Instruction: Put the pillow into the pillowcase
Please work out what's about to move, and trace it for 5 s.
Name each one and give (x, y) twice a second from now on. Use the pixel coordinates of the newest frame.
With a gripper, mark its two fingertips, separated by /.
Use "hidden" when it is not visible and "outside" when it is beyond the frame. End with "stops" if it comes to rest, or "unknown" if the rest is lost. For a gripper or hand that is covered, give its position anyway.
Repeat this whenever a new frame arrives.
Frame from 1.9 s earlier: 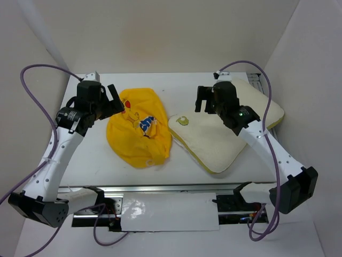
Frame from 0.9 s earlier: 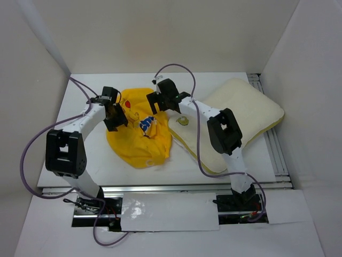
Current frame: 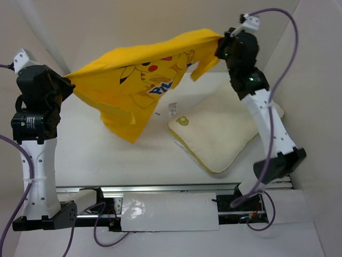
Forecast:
yellow Pikachu pillowcase: (142, 78) (137, 78) (126, 86) (107, 57) (105, 76) (114, 96) (118, 99) stops
robot's left gripper: (66, 79)/(66, 79) (43, 58)/(43, 58) (50, 35)/(50, 35) (39, 22)/(39, 22) (70, 103)/(77, 98) (72, 119)/(87, 106) (80, 110)/(94, 98) (95, 114)/(108, 105) (99, 115)/(104, 112) (93, 117)/(97, 114) (89, 117)/(89, 117)
robot's right gripper: (219, 41)/(219, 41) (246, 38)/(246, 38) (213, 29)/(213, 29) (182, 19)/(182, 19) (179, 95)/(190, 91) (178, 87)/(195, 82) (161, 102)/(176, 98) (156, 103)/(170, 100) (161, 102)/(161, 102) (178, 91)/(178, 91) (153, 99)/(167, 94)

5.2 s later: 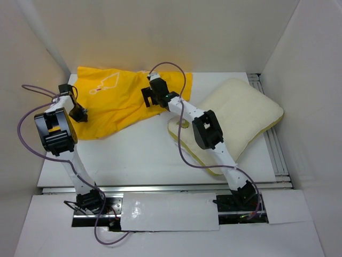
yellow Pikachu pillowcase: (118, 99) (118, 99) (117, 101) (117, 102) (119, 107) (123, 113) (123, 113) (123, 113) (126, 122) (129, 133) (128, 133)
robot's left gripper: (85, 121)/(85, 121) (84, 123)/(84, 123) (83, 122)/(83, 122) (83, 123)/(83, 123) (83, 125)/(83, 125) (83, 120)/(89, 115) (124, 108)/(138, 107) (132, 115)/(146, 115) (137, 119)/(138, 119) (139, 120)/(139, 120) (126, 112)/(140, 109)
robot's right gripper: (147, 102)/(161, 97) (144, 102)/(157, 99) (153, 101)/(153, 101) (159, 97)/(159, 97) (173, 141)/(181, 137) (164, 118)/(180, 112) (170, 115)/(181, 111) (171, 118)/(171, 118) (176, 136)/(177, 136) (175, 175)/(189, 166) (185, 126)/(202, 126)

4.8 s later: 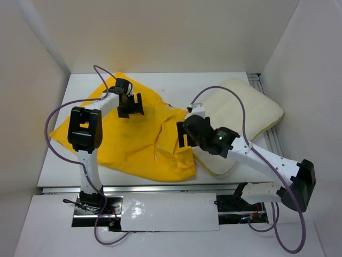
yellow Pikachu pillowcase: (128, 133) (128, 133) (128, 133) (124, 133) (120, 123) (119, 116) (119, 116) (119, 116) (118, 118) (125, 127) (126, 129)
robot's left gripper: (129, 117)/(143, 114) (127, 109)/(142, 107) (132, 112)/(132, 112) (111, 115)/(111, 115) (88, 115)/(88, 115) (89, 108)/(98, 104) (111, 112)/(127, 107) (115, 126)/(131, 122) (117, 128)/(132, 123) (114, 126)/(129, 121) (114, 119)/(129, 115)
robot's right gripper: (181, 139)/(198, 135) (179, 125)/(195, 123) (172, 116)/(187, 116) (172, 109)/(172, 109) (173, 90)/(173, 90) (167, 92)/(181, 87) (156, 138)/(163, 122) (166, 149)/(169, 141) (167, 142)/(167, 142) (171, 188)/(173, 183) (180, 150)/(198, 139)

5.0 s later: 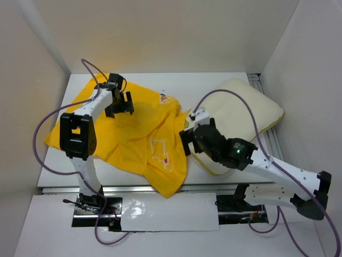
yellow Pikachu pillowcase: (126, 130) (126, 130) (126, 130) (126, 130) (126, 128) (121, 125) (122, 124) (122, 125) (120, 125) (119, 126) (119, 128)
cream pillow with yellow trim: (225, 125) (225, 125) (225, 125) (225, 125) (225, 125) (228, 124) (238, 115) (228, 114) (211, 131) (200, 137) (198, 120)
robot's left gripper: (115, 117)/(130, 114) (135, 141)/(151, 142) (137, 151)/(152, 153) (138, 151)/(145, 152) (140, 147)/(140, 147) (140, 135)/(140, 135) (138, 141)/(138, 141) (135, 139)/(135, 139) (138, 142)/(138, 142) (140, 143)/(140, 143) (142, 146)/(142, 146)
robot's right gripper: (183, 143)/(201, 135) (197, 132)/(214, 130) (198, 132)/(215, 130) (198, 132)/(215, 130) (197, 133)/(214, 131) (202, 138)/(202, 138) (228, 118)/(228, 118) (220, 111)/(220, 111) (190, 141)/(190, 141) (183, 156)/(183, 156) (182, 124)/(182, 124)

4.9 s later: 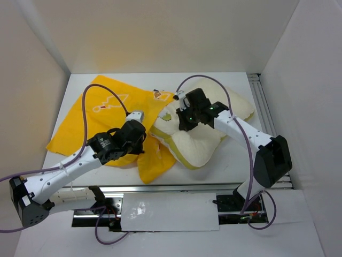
yellow Pikachu pillowcase: (119, 127) (119, 130) (113, 128) (115, 132) (116, 133) (117, 134) (118, 134) (118, 134) (118, 134) (118, 134) (116, 132)
cream pillow with yellow trim: (200, 122) (192, 112) (187, 107) (185, 108) (184, 108) (184, 109) (183, 110) (183, 110) (183, 110) (182, 109) (185, 115)
robot's left gripper: (142, 146)/(142, 146) (150, 151)/(150, 151) (156, 156)/(156, 156) (151, 161)/(168, 164) (129, 122)/(147, 118) (128, 110)/(139, 108) (134, 111)/(134, 111) (128, 105)/(137, 103) (133, 105)/(133, 105) (133, 102)/(133, 102) (142, 93)/(142, 93)
robot's right gripper: (180, 128)/(180, 128) (167, 115)/(167, 115) (158, 105)/(158, 105) (149, 113)/(158, 117) (167, 93)/(183, 94) (158, 100)/(171, 92) (149, 114)/(160, 104) (149, 114)/(160, 104) (149, 114)/(160, 104) (150, 112)/(153, 109) (155, 108)/(155, 108)

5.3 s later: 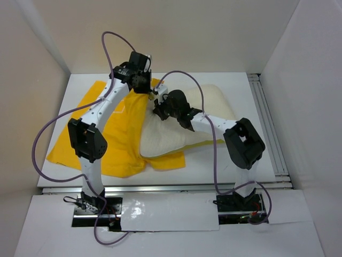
yellow Pikachu pillowcase: (115, 132) (115, 132) (115, 133) (115, 133) (116, 136) (115, 126) (132, 106) (137, 107) stops
cream pillow with yellow trim: (186, 119) (184, 120) (185, 120) (185, 120) (188, 124) (184, 119) (199, 109) stops
robot's left gripper: (150, 92)/(150, 92) (141, 98)/(144, 98) (129, 109)/(146, 110) (135, 111)/(135, 111) (142, 101)/(142, 101) (149, 89)/(149, 89) (170, 131)/(170, 131) (182, 120)/(185, 121) (148, 128)/(165, 129) (136, 147)/(151, 143) (148, 135)/(149, 135)
robot's right gripper: (153, 111)/(153, 111) (154, 113)/(154, 113) (154, 114)/(154, 114) (154, 114)/(154, 114) (151, 120)/(151, 120) (144, 111)/(144, 111) (170, 89)/(170, 89) (169, 85)/(173, 88) (184, 87)/(199, 85) (178, 120)/(186, 107) (174, 127)/(181, 113)

